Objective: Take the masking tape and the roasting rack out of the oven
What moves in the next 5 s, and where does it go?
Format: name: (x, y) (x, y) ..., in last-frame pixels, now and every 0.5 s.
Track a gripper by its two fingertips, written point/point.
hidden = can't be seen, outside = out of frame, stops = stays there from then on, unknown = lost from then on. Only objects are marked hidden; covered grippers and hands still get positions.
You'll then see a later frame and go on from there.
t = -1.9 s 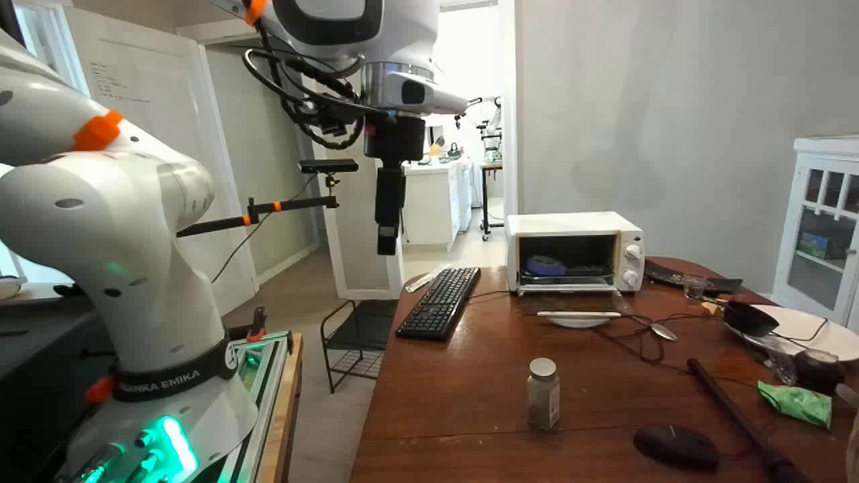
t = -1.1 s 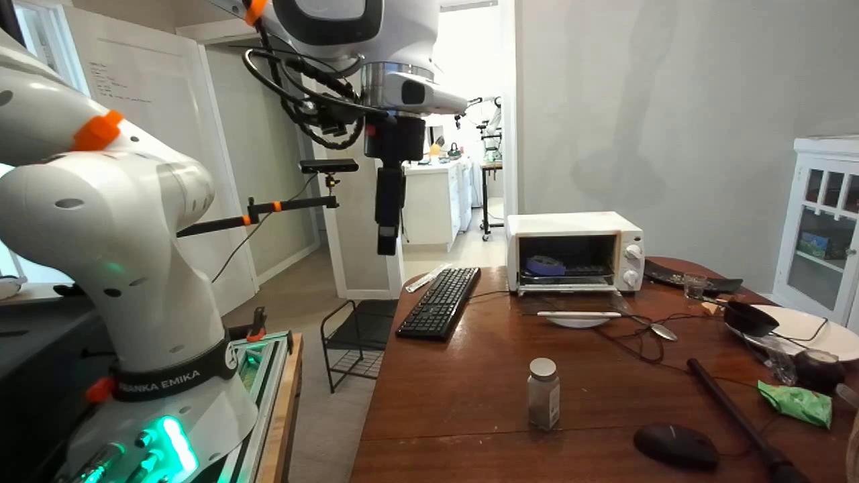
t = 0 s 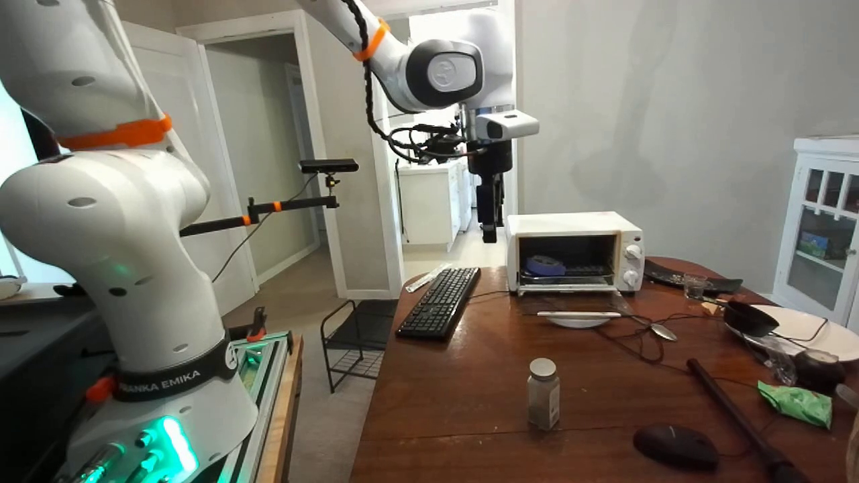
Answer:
gripper: (492, 242)/(497, 226) (498, 245)/(504, 228) (514, 244)/(513, 227) (562, 248)/(545, 227) (549, 273)/(533, 249) (550, 281)/(538, 255) (552, 285)/(546, 258) (554, 284)/(549, 258) (553, 281)/(552, 268) (560, 275)/(560, 275) (576, 276)/(576, 276)

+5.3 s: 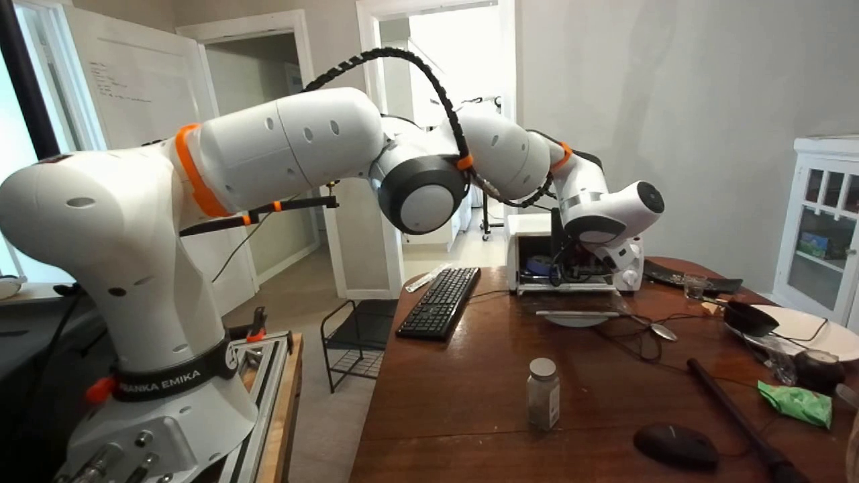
blue masking tape roll: (545, 266) (545, 266) (545, 266) (545, 266) (545, 266) (545, 266) (545, 266) (546, 266) (568, 271) (627, 281) (691, 328)
gripper: (554, 273)/(554, 265) (534, 281)/(531, 258) (535, 285)/(530, 259) (536, 278)/(533, 267) (540, 281)/(537, 266) (546, 286)/(541, 260) (546, 285)/(542, 268) (546, 276)/(544, 268) (563, 275)/(563, 270) (622, 289)/(622, 284) (667, 327)/(671, 321)

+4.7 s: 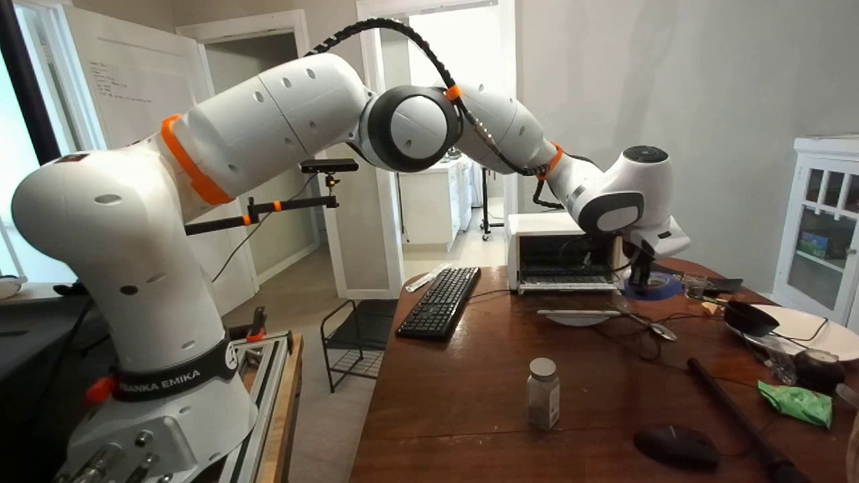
blue masking tape roll: (654, 286) (709, 349) (744, 387) (763, 407) stops
gripper: (639, 294)/(641, 288) (683, 351)/(688, 345) (726, 386)/(737, 381) (650, 341)/(679, 324) (576, 298)/(594, 275) (556, 293)/(562, 268) (560, 298)/(555, 275) (569, 288)/(563, 266) (569, 301)/(566, 284) (569, 298)/(567, 285) (574, 297)/(574, 295)

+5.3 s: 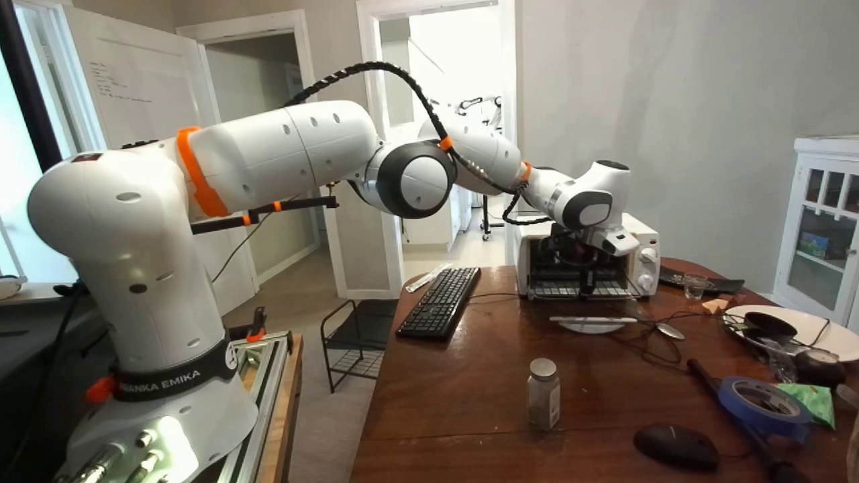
wire roasting rack: (578, 280) (582, 283) (586, 288) (598, 302) (619, 316) stops
gripper: (582, 301)/(582, 299) (590, 302)/(590, 300) (591, 308)/(591, 306) (592, 319)/(592, 318) (605, 327)/(607, 321) (586, 307)/(592, 290) (571, 294)/(577, 272) (575, 300)/(579, 287) (579, 297)/(583, 284) (580, 299)/(585, 285) (583, 294)/(583, 294)

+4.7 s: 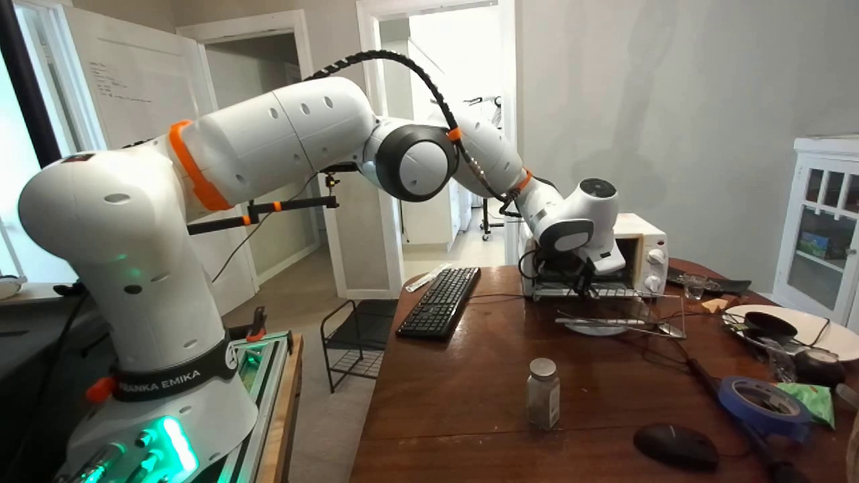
gripper: (582, 297)/(585, 289) (579, 295)/(579, 294) (557, 306)/(557, 306) (559, 322)/(559, 322) (572, 328)/(572, 328) (562, 313)/(564, 307) (575, 296)/(585, 278) (573, 295)/(586, 276) (572, 295)/(588, 276) (573, 303)/(591, 284) (574, 299)/(586, 287)

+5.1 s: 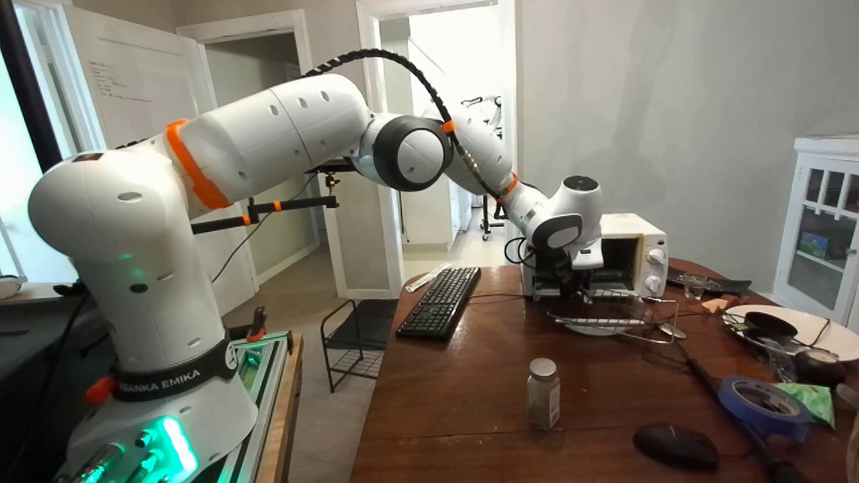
gripper: (574, 299)/(585, 288) (579, 291)/(580, 290) (565, 290)/(565, 290) (564, 306)/(564, 306) (553, 316)/(559, 308) (547, 317)/(555, 306) (547, 316)/(549, 313) (567, 330)/(568, 330) (582, 343)/(583, 343) (566, 337)/(583, 336) (558, 327)/(585, 325)

